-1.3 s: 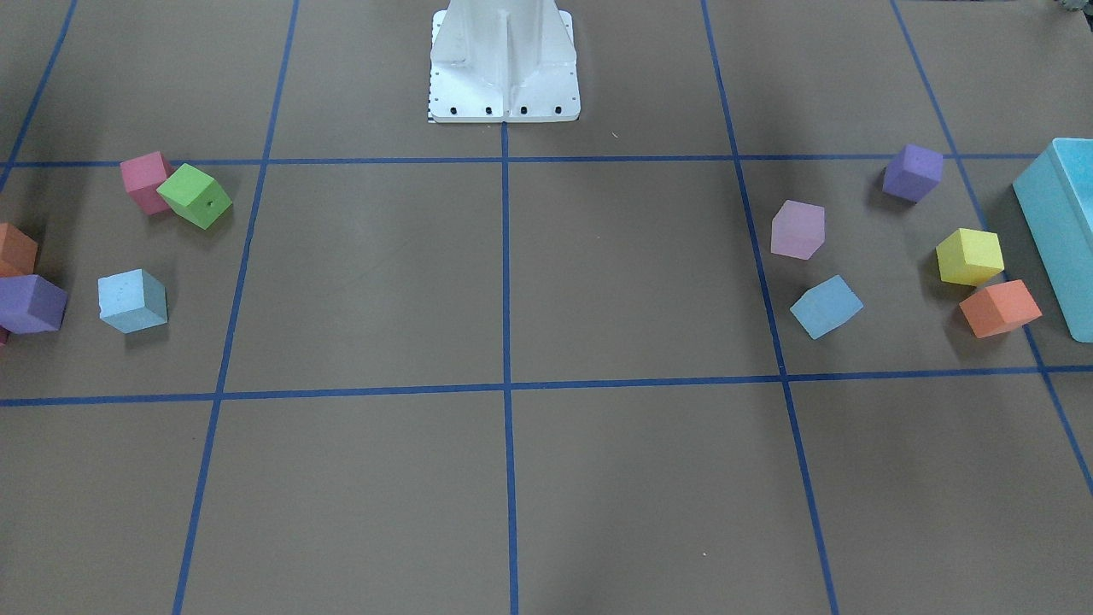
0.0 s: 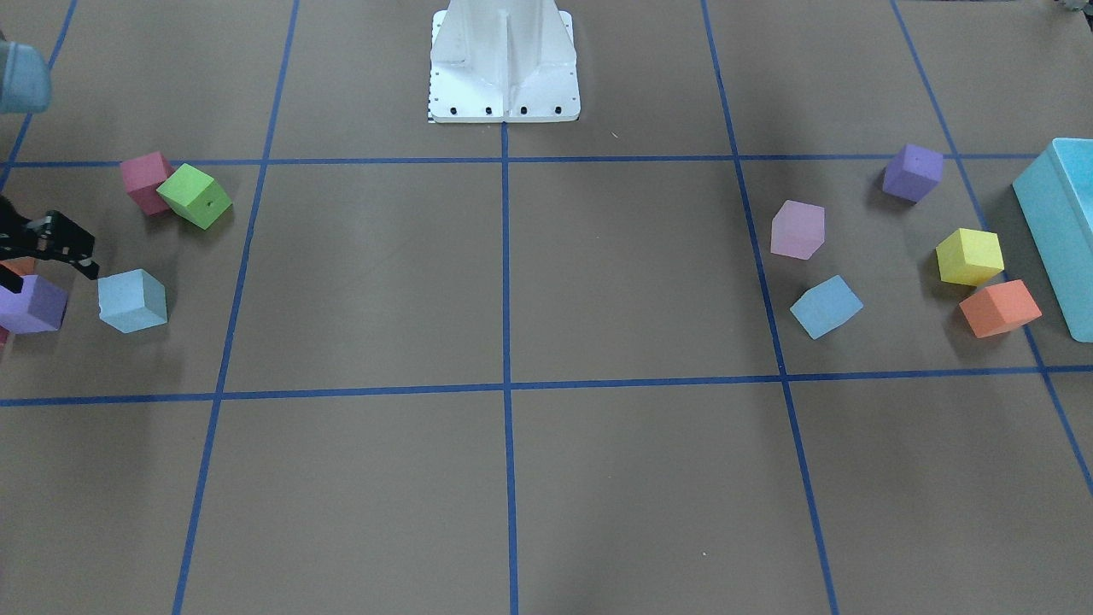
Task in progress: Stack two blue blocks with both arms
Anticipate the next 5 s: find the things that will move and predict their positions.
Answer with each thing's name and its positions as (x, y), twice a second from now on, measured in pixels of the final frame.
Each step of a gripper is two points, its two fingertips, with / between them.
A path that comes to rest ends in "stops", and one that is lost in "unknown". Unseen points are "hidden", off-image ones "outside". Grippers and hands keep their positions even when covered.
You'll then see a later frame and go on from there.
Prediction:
light blue block: (131, 301) (137, 301) (143, 301) (175, 300) (267, 298) (360, 296) (444, 283) (507, 270) stops
robot's right gripper: (93, 276)/(22, 288) (157, 289)/(90, 300) (173, 295)/(108, 306) (180, 303)/(137, 312) (209, 306)/(169, 314) (370, 303)/(331, 305) (501, 294)/(465, 291) (524, 277)/(490, 275) (523, 276)/(489, 274) (544, 268)/(487, 266) (497, 266)/(428, 265)

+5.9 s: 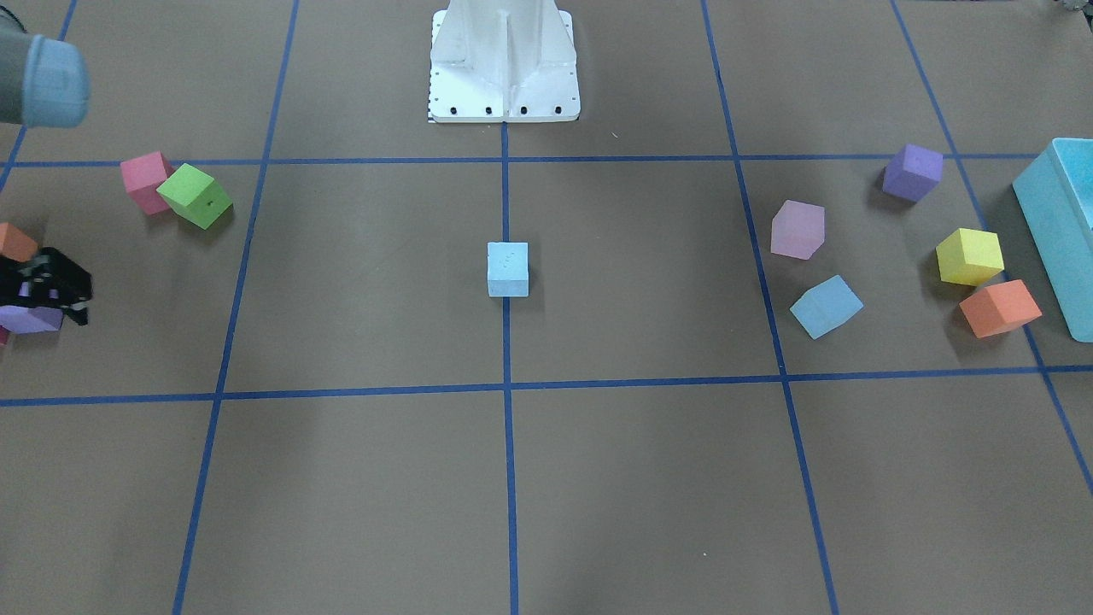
light blue block: (827, 307) (827, 307) (827, 307) (827, 307) (827, 307) (827, 307) (827, 307) (821, 306) (814, 305) (766, 297) (650, 277)
robot's left gripper: outside (1043, 269)/(975, 267) (945, 265)/(883, 266) (883, 271)/(822, 275) (854, 276)/(799, 288) (853, 282)/(801, 298) (853, 299)/(802, 314) (844, 309)/(794, 322) (832, 311)/(796, 320) (793, 310)/(760, 315) (667, 291)/(628, 292)
robot's right gripper: (79, 318)/outside outside outside stops

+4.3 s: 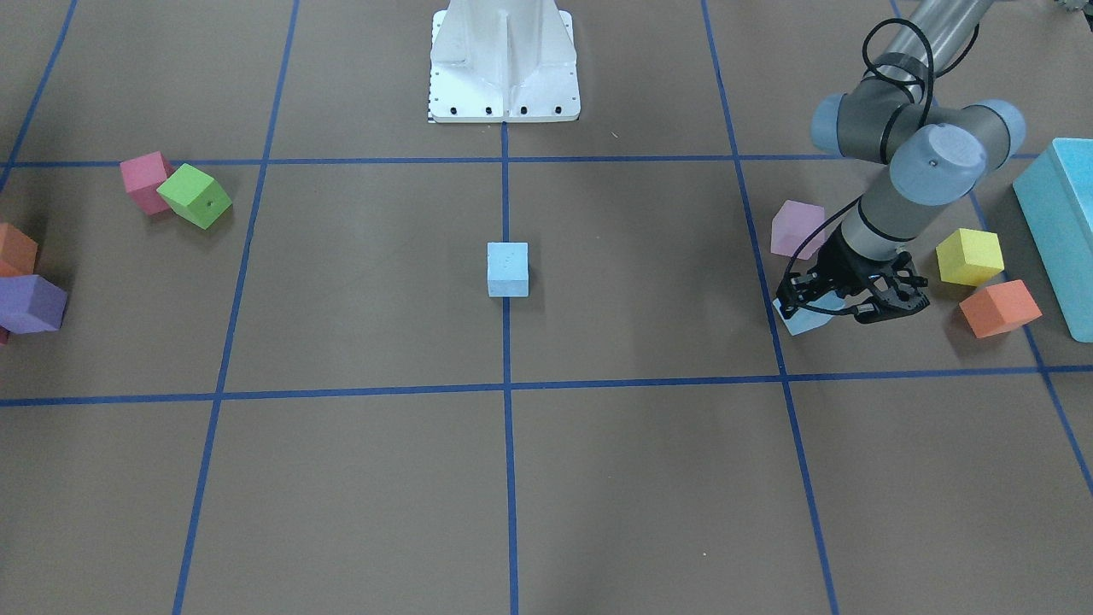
light blue block: (809, 304) (694, 284) (583, 266) (519, 261) (514, 255) (510, 251) stops
robot's left gripper: (815, 309)/(783, 315) (720, 304)/(683, 307) (596, 272)/(556, 271) (537, 271)/(499, 269) (530, 262)/(492, 258) (528, 260)/(491, 257) (527, 260)/(490, 256) (534, 259)/(482, 252) (534, 246)/(471, 235) (631, 251)/(560, 240) (877, 288)/(802, 271)

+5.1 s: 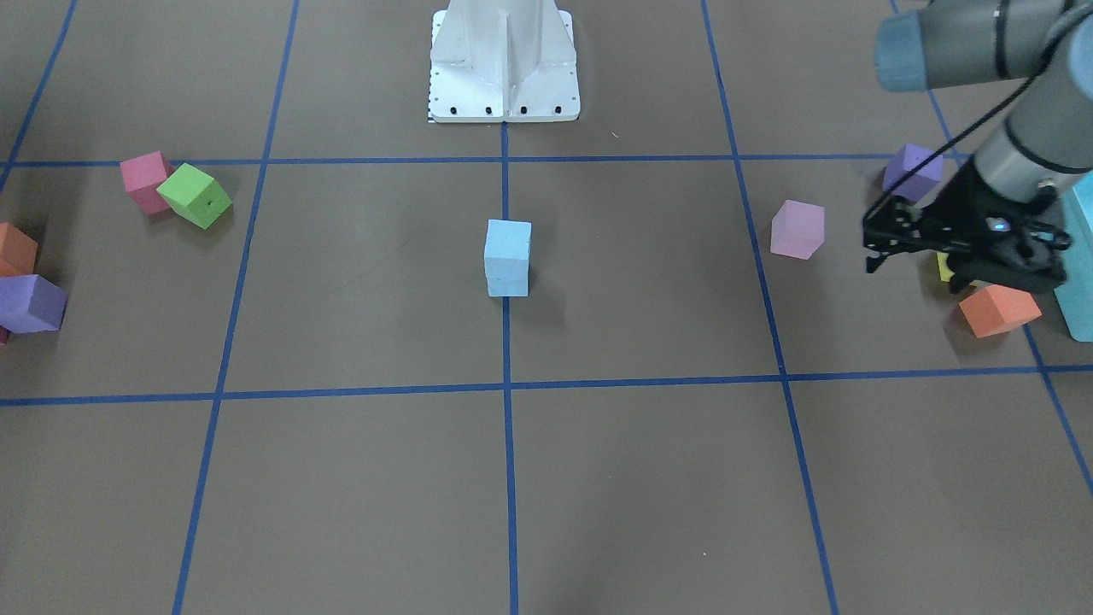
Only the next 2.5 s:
robot's left gripper: (946, 288)/(870, 269) outside/(1088, 232) outside outside stops

